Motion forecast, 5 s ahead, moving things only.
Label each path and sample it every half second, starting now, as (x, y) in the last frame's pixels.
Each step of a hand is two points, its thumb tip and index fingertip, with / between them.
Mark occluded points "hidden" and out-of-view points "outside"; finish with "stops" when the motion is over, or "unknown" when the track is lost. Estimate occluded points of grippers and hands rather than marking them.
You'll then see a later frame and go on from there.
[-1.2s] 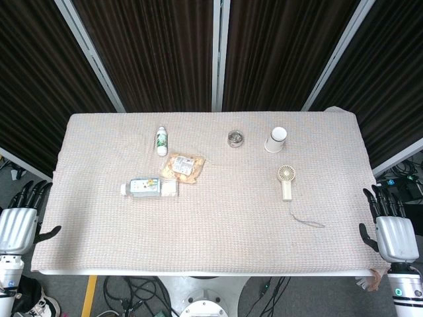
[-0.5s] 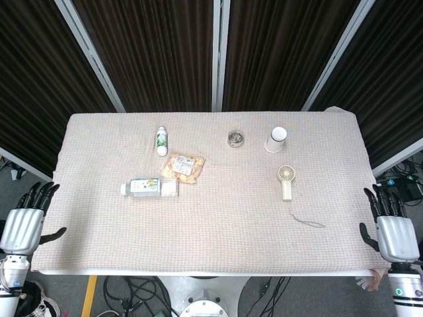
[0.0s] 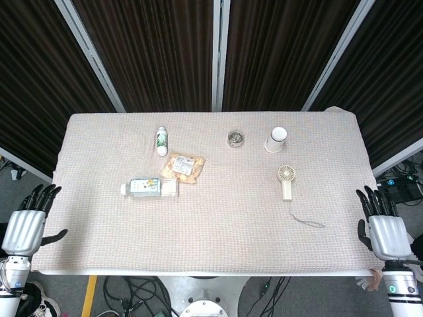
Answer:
right robot hand: (362, 221)/(357, 190) (339, 217)/(330, 183) (317, 213)/(305, 184) (304, 211)/(293, 186) (300, 206)/(289, 183) (299, 205)/(289, 183) (299, 206)/(290, 183) (307, 201)/(297, 176) (335, 203)/(327, 173) (366, 224)/(362, 192) (365, 244)/(371, 199)

